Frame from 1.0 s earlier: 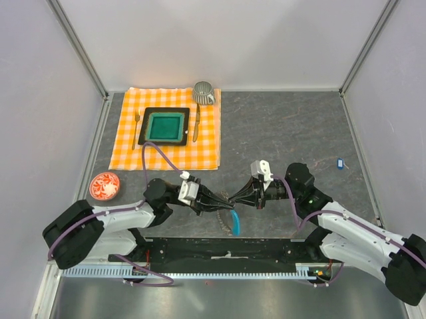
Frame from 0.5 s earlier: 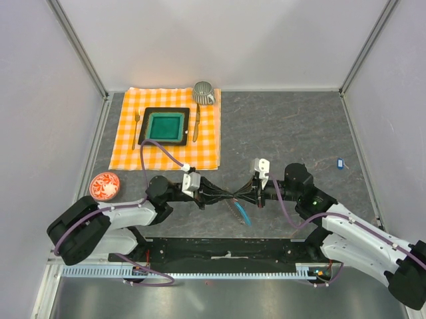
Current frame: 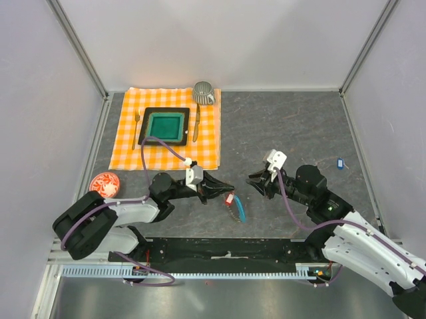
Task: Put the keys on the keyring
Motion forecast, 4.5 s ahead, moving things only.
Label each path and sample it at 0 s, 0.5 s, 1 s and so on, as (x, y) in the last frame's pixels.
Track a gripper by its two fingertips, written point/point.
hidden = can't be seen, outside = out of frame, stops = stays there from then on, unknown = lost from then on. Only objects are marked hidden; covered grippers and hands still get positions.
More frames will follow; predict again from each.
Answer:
large metal keyring with blue handle: (234, 204) (242, 184) (259, 178) (258, 184) (258, 192) stops
key with red tag: (230, 198) (246, 173) (251, 169) hidden (230, 203) stops
robot's left gripper: (234, 187)/(234, 187) (247, 167)/(247, 167) (255, 167)/(255, 167) (245, 185)/(245, 185) (240, 183)/(243, 188) (220, 156)/(232, 167) (178, 151)/(198, 154) (179, 164)/(198, 164) (166, 161)/(185, 159) (150, 161)/(169, 158)
robot's right gripper: (247, 180)/(249, 176) (260, 171)/(276, 160) (274, 163)/(298, 157) (273, 163)/(297, 158) (274, 167)/(297, 163) (272, 164)/(292, 160) (262, 150)/(286, 150) (289, 157)/(311, 164) (323, 151)/(348, 164) (355, 162)/(383, 178)

